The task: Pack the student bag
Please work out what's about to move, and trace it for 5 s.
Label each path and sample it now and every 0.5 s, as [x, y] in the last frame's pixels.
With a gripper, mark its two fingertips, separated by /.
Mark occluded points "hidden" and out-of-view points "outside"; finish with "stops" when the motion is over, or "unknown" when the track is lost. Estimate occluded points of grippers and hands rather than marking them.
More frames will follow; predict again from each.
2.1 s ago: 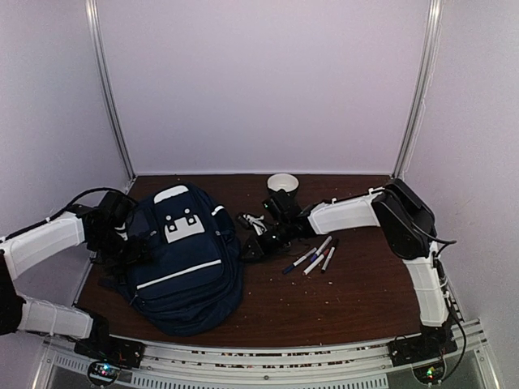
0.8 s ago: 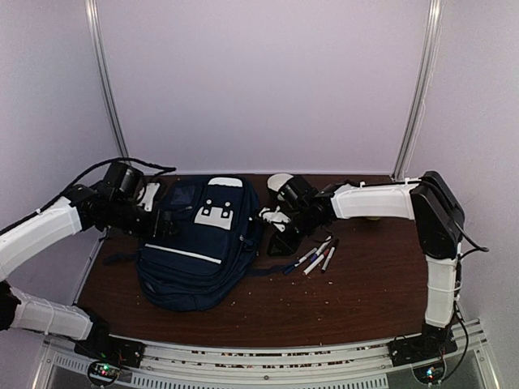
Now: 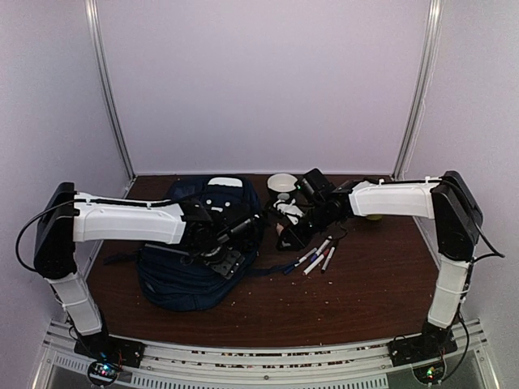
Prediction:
robot's left gripper: [209, 252]/[232, 268] [212, 249]/[214, 250] [202, 230]/[204, 231] [201, 229]/[203, 230] [199, 228]/[202, 229] [199, 232]/[203, 233] [199, 242]/[207, 247] [163, 236]/[189, 239] [167, 242]/[188, 241] [221, 218]/[240, 217] [230, 239]/[245, 238]
robot's right gripper: [278, 248]/[284, 242] [268, 253]/[274, 248] [252, 253]/[258, 249] [246, 253]/[251, 250] [245, 255]/[246, 255] [258, 252]/[259, 251] [250, 275]/[251, 274] [258, 239]/[258, 239] [260, 243]/[261, 243] [262, 240]/[262, 239] [263, 237]/[263, 236]

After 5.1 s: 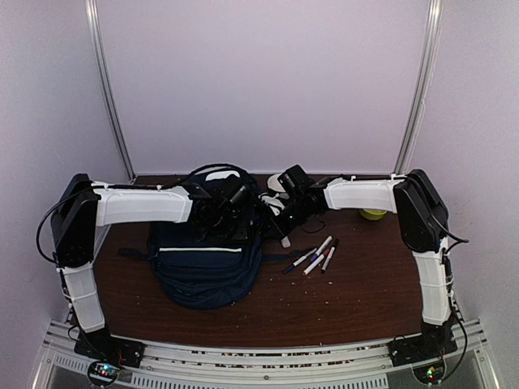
navy blue backpack: [208, 238] [208, 238] [210, 237] [210, 238] [210, 238] [210, 239] [209, 241] [202, 242] stops
robot's left gripper: [231, 238]/[246, 237] [243, 237]/[245, 237] [243, 230]/[244, 230] [246, 229]/[246, 229] [243, 218]/[244, 218] [250, 209]/[250, 209] [235, 208]/[243, 207] [141, 215]/[158, 212] [143, 271]/[157, 270] [176, 300]/[188, 301] [167, 305]/[185, 303]
robot's right gripper: [262, 237]/[263, 237] [262, 237]/[263, 237] [272, 240]/[272, 240] [265, 258]/[266, 257] [258, 279]/[258, 278] [243, 289]/[243, 289] [223, 300]/[223, 300] [178, 297]/[179, 296] [208, 284]/[210, 276] [235, 268]/[236, 260] [235, 268]/[236, 259]

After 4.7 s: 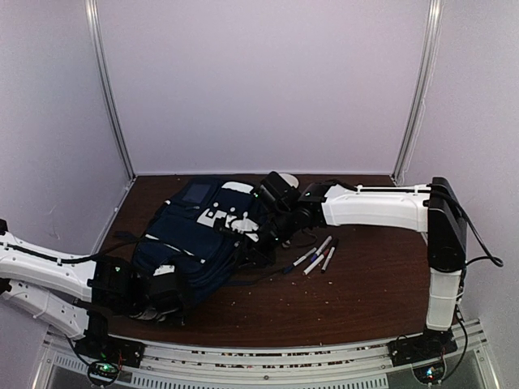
robot's left gripper: [174, 310]/[189, 311] [168, 301]/[186, 298] [173, 301]/[183, 299] [170, 297]/[171, 296] [163, 297]/[170, 296] [164, 304]/[179, 302] [174, 299]/[189, 296] [170, 300]/[184, 297] [172, 302]/[181, 300] [172, 301]/[176, 300] [167, 291]/[168, 291]
robot's right gripper: [235, 268]/[236, 259] [235, 269]/[236, 260] [234, 268]/[235, 259] [228, 280]/[227, 267] [201, 299]/[197, 284] [233, 293]/[229, 279] [235, 292]/[232, 278] [238, 289]/[235, 275] [237, 289]/[234, 275] [236, 290]/[234, 276] [221, 288]/[218, 273]

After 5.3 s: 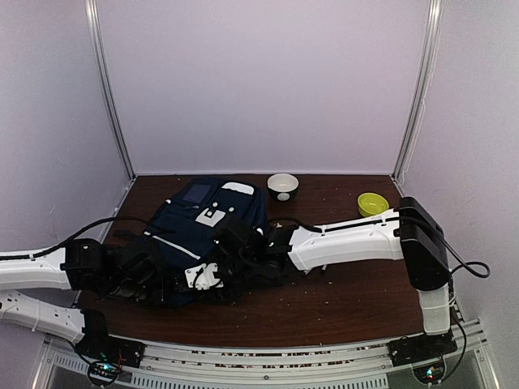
navy blue backpack: [200, 241] [201, 241] [201, 241] [202, 241] [208, 243] [214, 241] [220, 238] stops
robot's left gripper: [165, 291]/[166, 291] [162, 293]/[163, 293] [164, 292]/[165, 292] [161, 292]/[162, 292] [174, 291]/[175, 291] [170, 291]/[170, 291] [160, 293]/[163, 293] [191, 291]/[204, 290] [203, 295]/[211, 294] [205, 294]/[208, 294] [193, 290]/[196, 291]
robot's right gripper: [200, 300]/[195, 285] [192, 296]/[189, 281] [184, 283]/[183, 266] [181, 285]/[181, 276] [213, 278]/[212, 277] [241, 269]/[241, 269] [261, 270]/[259, 262] [255, 280]/[251, 268] [254, 281]/[250, 268] [238, 286]/[234, 273] [221, 280]/[221, 280]

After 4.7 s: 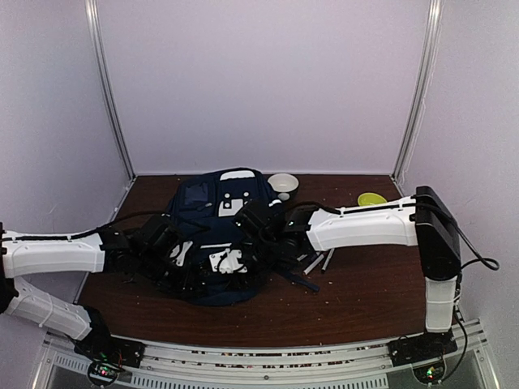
robot's left gripper: [202, 292]/[204, 292] [184, 287]/[188, 288] [167, 280]/[171, 281] [157, 266]/[161, 266] [156, 261]/[159, 261] [155, 257]/[158, 257] [155, 250]/[158, 250] [134, 235]/[149, 236] [155, 200]/[171, 210] [167, 184]/[188, 196] [183, 188]/[198, 198]
robot's right gripper: [226, 289]/[222, 274] [225, 278]/[225, 278] [246, 274]/[246, 274] [246, 273]/[246, 273] [246, 276]/[246, 276] [246, 277]/[246, 277] [245, 278]/[245, 278] [247, 281]/[244, 268] [292, 230]/[293, 218] [324, 250]/[324, 240] [317, 261]/[315, 254]

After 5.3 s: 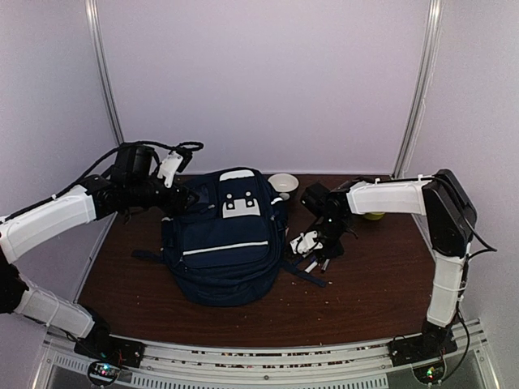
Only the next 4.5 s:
white marker with black cap: [330, 255] [330, 255] [340, 259] [348, 262] stops
white marker with red cap: [317, 261] [317, 261] [316, 261] [314, 258] [316, 247] [310, 251] [302, 259] hidden hidden hidden
robot's left gripper: [183, 189]/[199, 199] [183, 192]/[198, 202] [183, 192]/[198, 202] [184, 192]/[199, 202] [218, 229]/[226, 248] [221, 251]/[225, 268] [219, 247]/[220, 248] [216, 222]/[217, 224] [213, 220]/[214, 221] [210, 216]/[210, 217]
robot's right gripper: [318, 262]/[316, 256] [319, 266]/[317, 261] [315, 269]/[312, 264] [316, 267]/[315, 265] [314, 248]/[313, 246] [314, 249]/[313, 247] [294, 262]/[293, 259] [243, 253]/[242, 250] [227, 242]/[226, 239] [222, 234]/[219, 222]

